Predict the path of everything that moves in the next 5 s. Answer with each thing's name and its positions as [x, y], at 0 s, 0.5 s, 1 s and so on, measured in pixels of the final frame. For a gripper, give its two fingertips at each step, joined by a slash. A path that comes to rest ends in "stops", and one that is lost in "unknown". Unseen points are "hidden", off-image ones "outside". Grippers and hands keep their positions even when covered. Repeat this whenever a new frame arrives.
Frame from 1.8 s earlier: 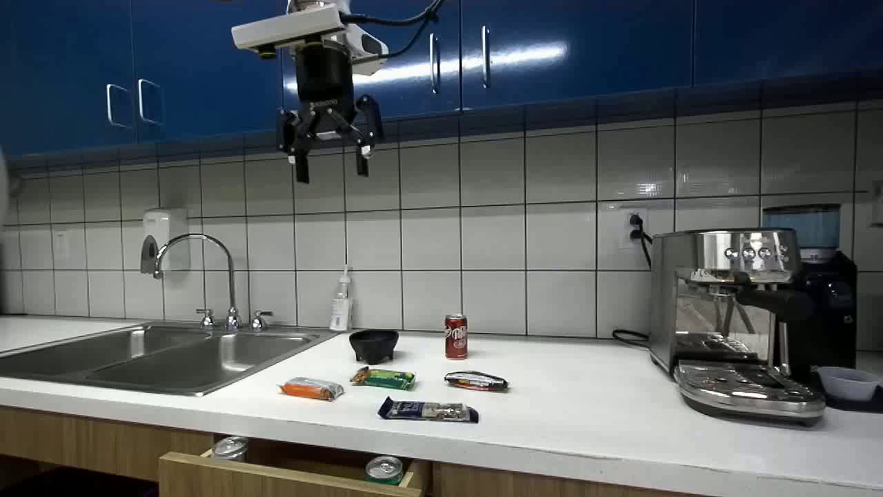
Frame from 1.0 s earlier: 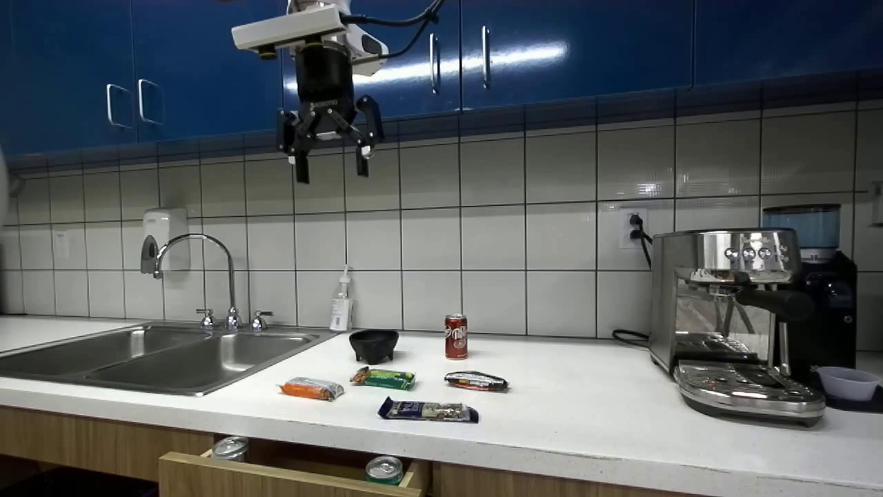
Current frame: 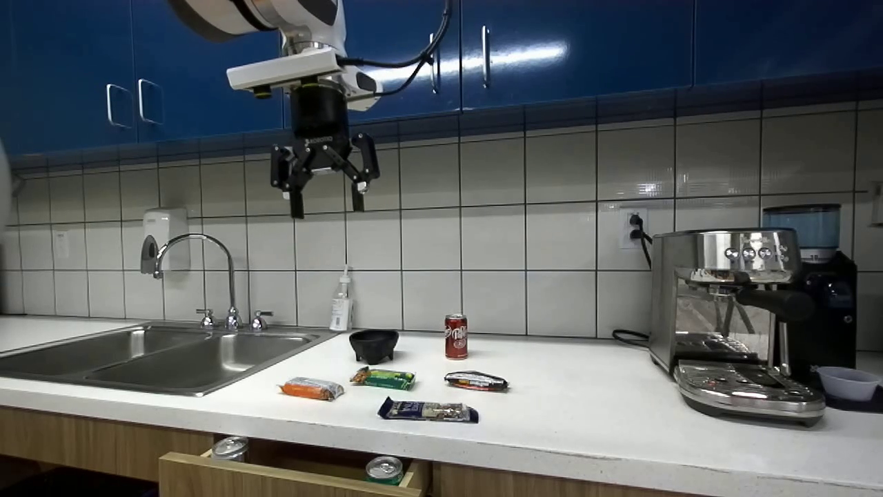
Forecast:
gripper: [360, 212]/[302, 218] [350, 238]/[290, 244] [341, 261]/[279, 267] [336, 282]/[273, 288] [337, 302]/[275, 308] [338, 328]/[278, 333] [340, 355]/[283, 359] [335, 391]/[277, 393] [323, 426]/[263, 428] [319, 450]/[260, 451] [321, 460]/[265, 460]

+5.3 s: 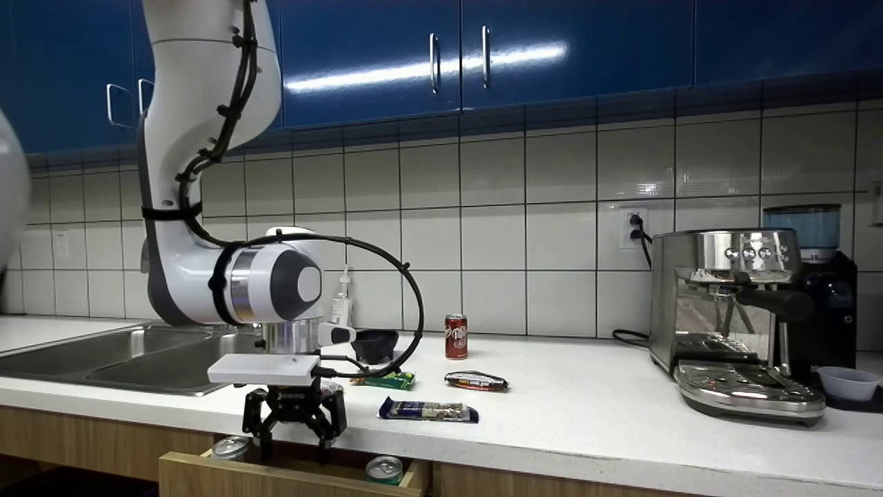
wooden drawer: [295, 472] [295, 472] [295, 472] [295, 472] [292, 474] [286, 475] [280, 477] stops
silver soda can: [230, 451] [230, 451] [230, 451] [230, 452] [228, 454] [211, 466] [194, 478] [165, 489] stops
green soda can: [385, 472] [385, 472] [385, 472] [385, 472] [384, 475] [374, 483] [364, 492] hidden hidden hidden hidden
gripper: [323, 462]/[267, 461] [324, 465]/[272, 462] [323, 474]/[270, 470] [322, 476]/[270, 470] [320, 478]/[267, 472] [310, 488]/[257, 482] outside outside outside [276, 454]/[224, 444] [268, 410]/[213, 404]

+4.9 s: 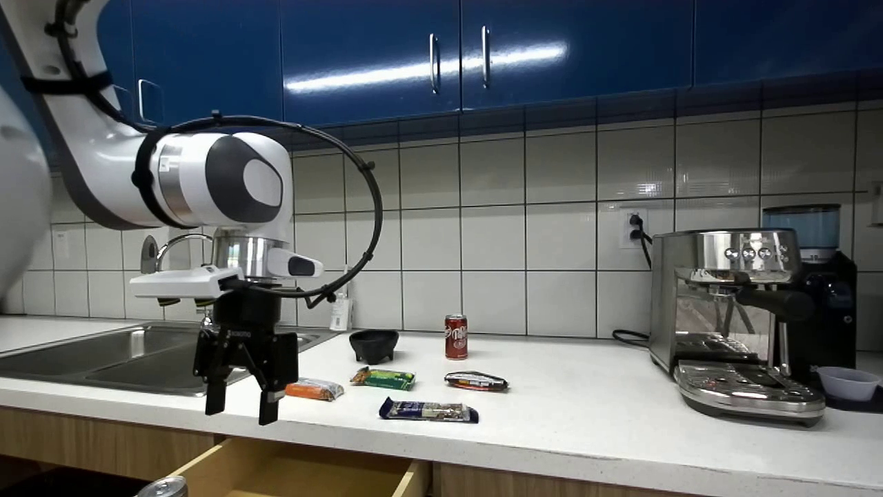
gripper: [269, 420]/[216, 413] [266, 391]/[207, 388] [270, 370]/[219, 368] [271, 359]/[236, 354] [272, 355]/[255, 348] [258, 362]/[264, 353] [258, 371]/[279, 356] [273, 379]/[299, 364] [285, 384]/[311, 369] [294, 390]/[319, 375] [294, 392]/[319, 377]

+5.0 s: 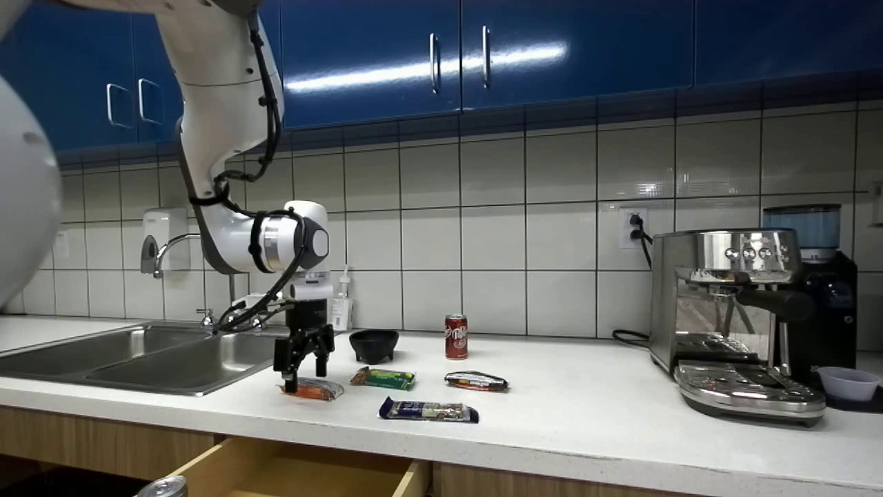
orange snack pack: [312, 389] [311, 389] [309, 388] [298, 390] [282, 400] [264, 418] [250, 437] [247, 446] hidden hidden hidden
gripper: [294, 392]/[319, 377] [301, 394]/[316, 385] [302, 394]/[313, 386] [288, 392]/[300, 384] [275, 404]/[289, 396] [254, 424]/[270, 415] [237, 444]/[255, 434] [232, 456]/[252, 445] [222, 450]/[260, 430] [230, 414]/[270, 393] [254, 391]/[289, 371]

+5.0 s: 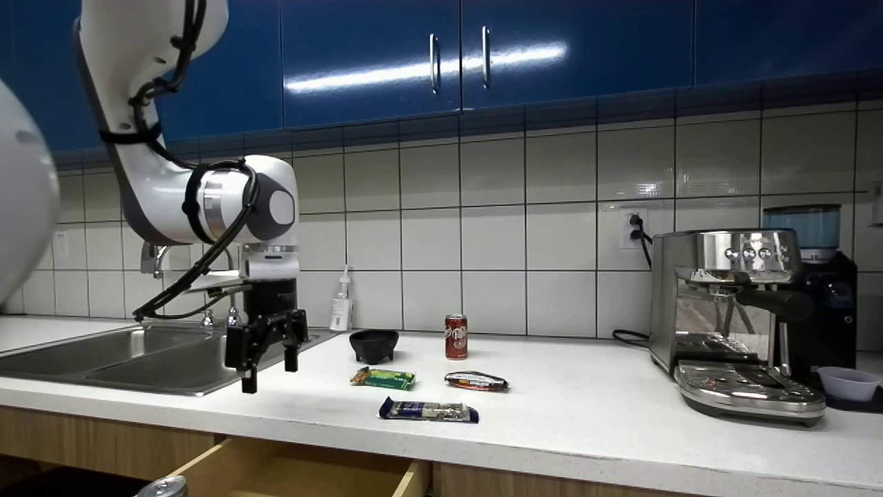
green granola bar: [384, 378] [384, 378] [384, 378] [384, 378] [384, 378] [384, 378] [384, 378] [383, 377] [382, 373] [364, 367] [331, 380]
gripper: [254, 391]/[289, 371] [291, 371]/[320, 352] [322, 362]/[348, 346] [353, 370]/[375, 354] [372, 377]/[391, 361] [380, 375]/[396, 360] [382, 381]/[397, 366] [386, 384]/[394, 375] [385, 378]/[391, 372] [366, 373]/[373, 366] [332, 387]/[342, 381]

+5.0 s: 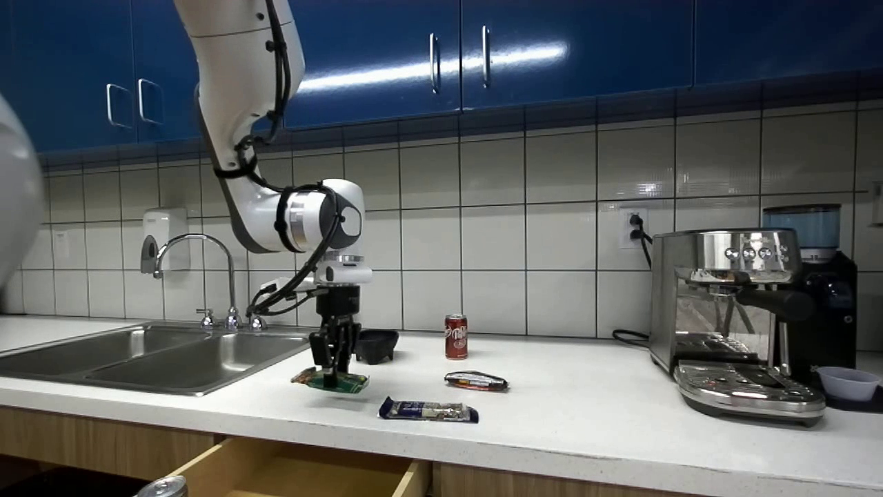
green granola bar: [331, 380] [290, 397] [258, 419] [242, 447] [240, 451] hidden hidden hidden hidden hidden hidden
gripper: [332, 387]/[342, 381] [288, 403]/[300, 397] [257, 426]/[273, 418] [239, 457]/[258, 447] [237, 459]/[256, 449] [230, 457]/[264, 440] [234, 435]/[277, 414] [277, 404]/[313, 385] [318, 386]/[342, 367] [346, 377]/[360, 359] [364, 395]/[373, 376]

